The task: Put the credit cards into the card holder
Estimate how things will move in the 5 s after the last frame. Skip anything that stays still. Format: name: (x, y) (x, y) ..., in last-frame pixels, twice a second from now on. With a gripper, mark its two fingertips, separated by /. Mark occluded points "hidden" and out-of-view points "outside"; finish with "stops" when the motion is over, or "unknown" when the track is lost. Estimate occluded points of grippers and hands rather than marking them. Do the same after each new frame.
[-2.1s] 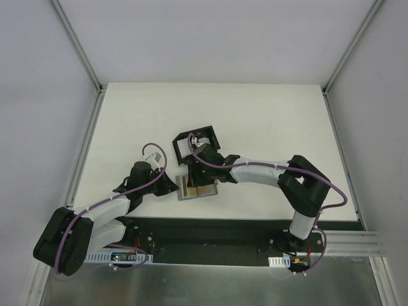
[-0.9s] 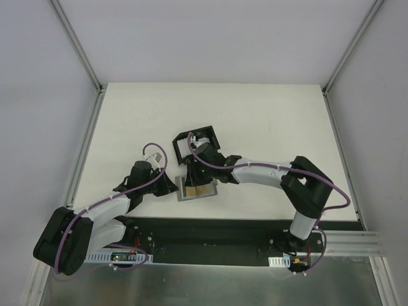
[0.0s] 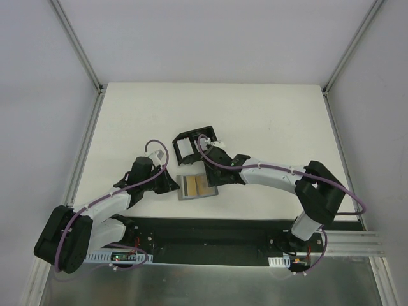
robot's left gripper: (179, 186)/(179, 186) (179, 187)/(179, 187) (187, 177)/(187, 177) (200, 186)/(201, 186) (204, 188)/(209, 188) (201, 180)/(208, 180) (186, 178)/(200, 178) (180, 186)/(193, 185) (181, 188)/(195, 187) (177, 179)/(188, 178) (175, 186)/(180, 184)
robot's right gripper: (211, 182)/(219, 180) (216, 179)/(216, 179) (211, 184)/(211, 184) (212, 185)/(212, 185) (212, 184)/(212, 184) (211, 186)/(211, 186) stops

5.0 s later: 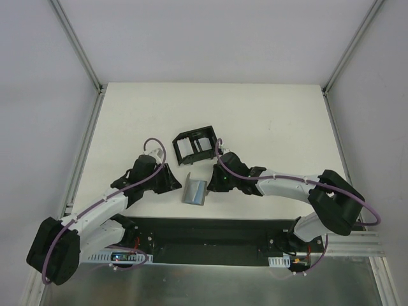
grey card holder wallet: (194, 191) (195, 191) (198, 190) (199, 189) (199, 189) (199, 189) (199, 189) (200, 189) (201, 190) (203, 191) (205, 191)
robot's left gripper: (176, 186)/(181, 185) (189, 191)/(191, 191) (193, 192)/(195, 191) (194, 191)/(199, 190) (186, 187)/(195, 186) (190, 185)/(196, 185) (190, 186)/(195, 185) (189, 188)/(196, 186) (190, 189)/(196, 188) (194, 191)/(199, 190) (194, 191)/(199, 190)
robot's right gripper: (208, 188)/(208, 188) (207, 187)/(207, 187) (204, 187)/(204, 187) (202, 188)/(202, 188) (202, 188)/(202, 188) (199, 188)/(202, 188) (201, 187)/(205, 187) (200, 186)/(204, 186) (201, 186)/(205, 186) (203, 186)/(206, 186) (209, 183)/(211, 184)

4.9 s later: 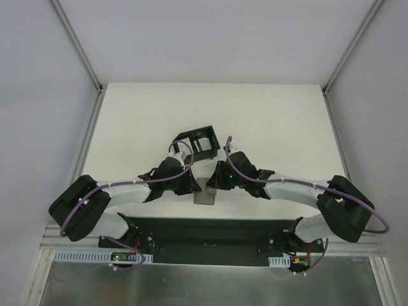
robot's right gripper: (207, 184)/(210, 184) (215, 188)/(217, 189) (211, 188)/(214, 189) (212, 188)/(214, 188) (214, 190)/(215, 191) stops

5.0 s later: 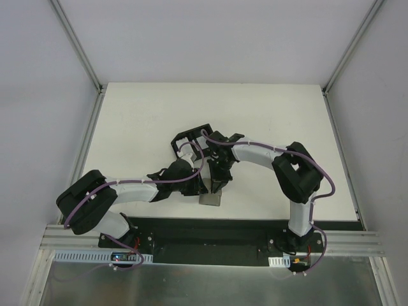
robot's right gripper: (213, 192)/(214, 192) (214, 193)/(215, 193) (213, 192)/(214, 192) (215, 188)/(218, 188) (214, 185)/(216, 185) (215, 184)/(218, 184) (213, 187)/(215, 187) stops

